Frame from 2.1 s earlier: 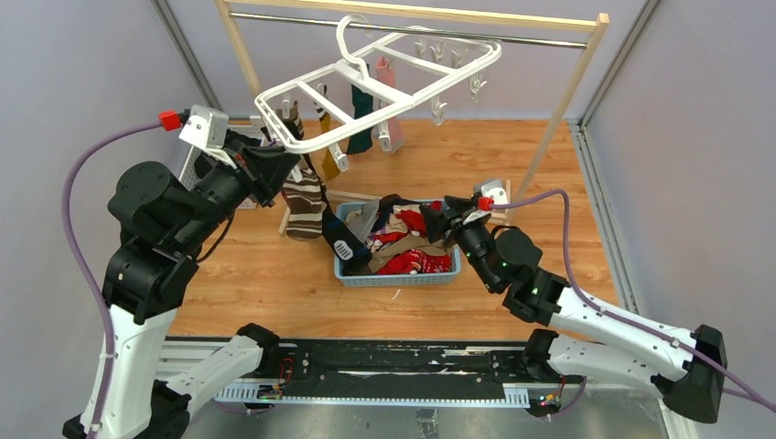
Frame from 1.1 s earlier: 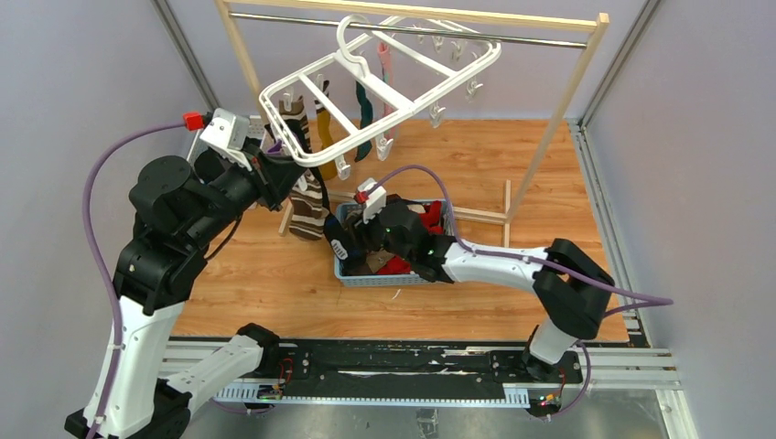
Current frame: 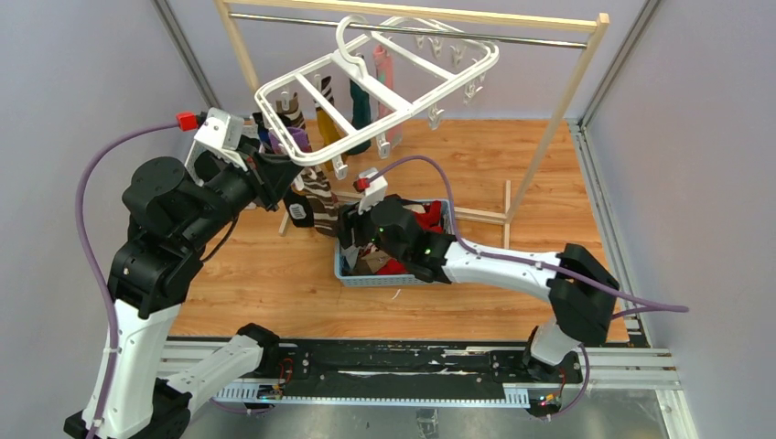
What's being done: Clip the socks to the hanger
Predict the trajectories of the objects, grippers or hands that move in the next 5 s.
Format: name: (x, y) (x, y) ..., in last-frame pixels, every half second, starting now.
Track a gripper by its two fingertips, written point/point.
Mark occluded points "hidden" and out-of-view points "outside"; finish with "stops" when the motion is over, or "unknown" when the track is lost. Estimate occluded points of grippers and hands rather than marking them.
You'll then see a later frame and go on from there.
grey sock with black stripes: (352, 245) (351, 239) (355, 234) (364, 222) (386, 224) (399, 227) (404, 231) (417, 223) (425, 216) stops
robot's right gripper: (332, 223)/(351, 213) (365, 221)/(383, 218) (368, 216)/(369, 216) (373, 202)/(374, 201) (392, 197)/(392, 197) (435, 189)/(436, 189) (427, 185)/(448, 181) (380, 255)/(394, 238) (377, 249)/(381, 244) (376, 230)/(377, 229) (359, 239)/(376, 220)

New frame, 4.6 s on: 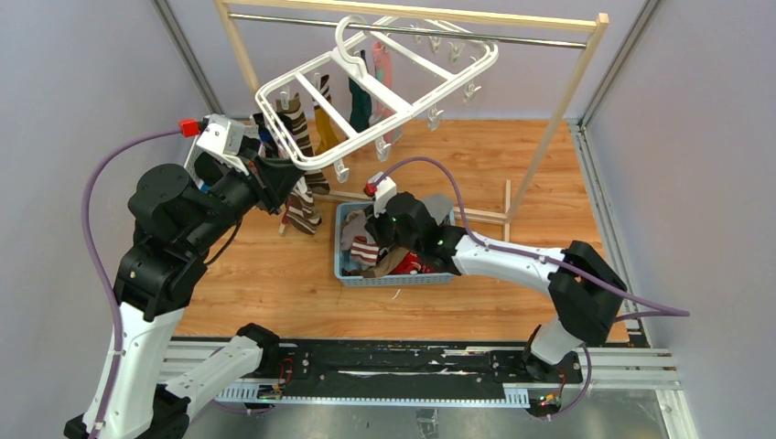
grey sock with black stripes: (427, 215) (427, 215) (427, 215) (427, 215) (426, 214) (424, 214) (405, 222) (403, 231) stops
robot's right gripper: (365, 226)/(370, 223) (364, 240)/(379, 218) (370, 255)/(375, 232) (369, 244)/(371, 234) (370, 231)/(370, 230) (367, 223)/(368, 222) (363, 213)/(364, 212) (393, 195)/(393, 195) (409, 212)/(411, 212) (408, 207)/(421, 199) (414, 189)/(428, 186)

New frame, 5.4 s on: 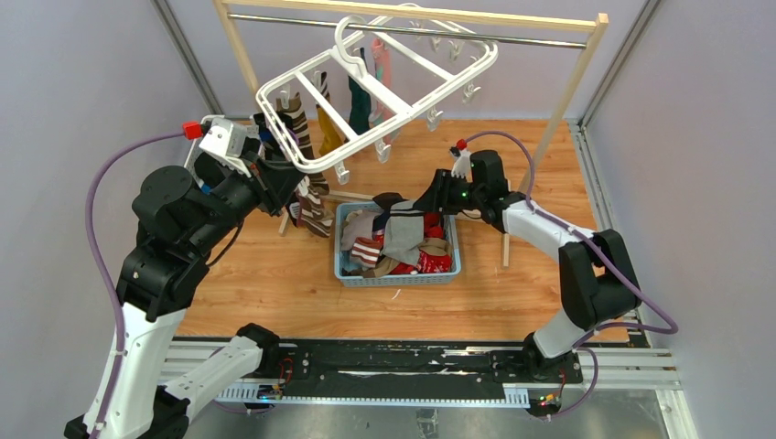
grey sock with black stripes: (404, 233) (404, 233) (404, 232) (402, 226) (383, 235) (351, 254) (338, 232) (339, 253) (337, 240) (341, 243) (346, 241)
robot's left gripper: (304, 166)/(306, 167) (304, 166)/(306, 167) (304, 166)/(306, 167) (304, 166)/(306, 167) (306, 168)/(308, 169) (322, 174)/(323, 175) (328, 176)/(329, 177) stops
robot's right gripper: (415, 205)/(424, 206) (411, 202)/(418, 204) (406, 205)/(413, 207) (405, 191)/(406, 191) (383, 207)/(383, 207) (353, 212)/(353, 211) (342, 207)/(342, 206) (342, 205)/(342, 204) (342, 203)/(342, 202) (342, 196)/(342, 196) (343, 192)/(343, 191)

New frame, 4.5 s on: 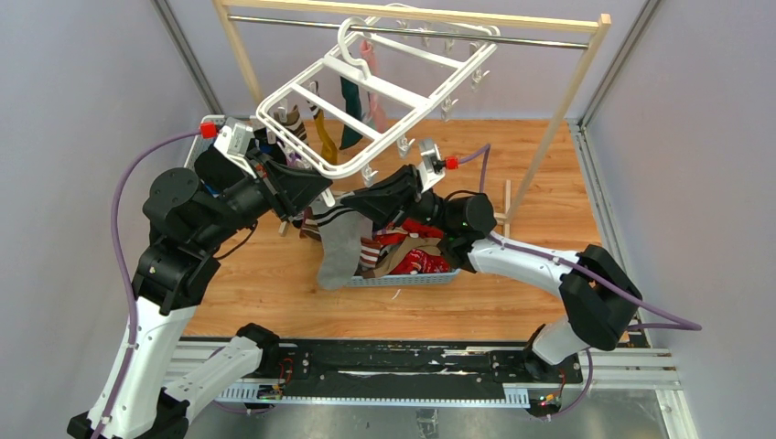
grey sock with black stripes: (342, 244) (346, 241) (345, 240) (331, 244) (337, 232) (338, 225) (330, 232) (338, 227) stops
robot's left gripper: (329, 177)/(331, 178) (329, 178)/(331, 179) (325, 177)/(326, 178) (315, 174)/(324, 180) (281, 168)/(313, 180) (273, 167)/(313, 181) (228, 189)/(268, 188) (248, 233)/(282, 231) (258, 222)/(288, 220) (270, 212)/(302, 215) (269, 210)/(301, 212)
robot's right gripper: (343, 196)/(343, 195) (343, 191)/(343, 191) (341, 190)/(341, 189) (333, 196)/(333, 193) (338, 202)/(345, 186) (369, 211)/(388, 186) (462, 194)/(495, 188) (522, 219)/(560, 226) (539, 224)/(573, 236) (518, 224)/(552, 229) (517, 218)/(552, 222)

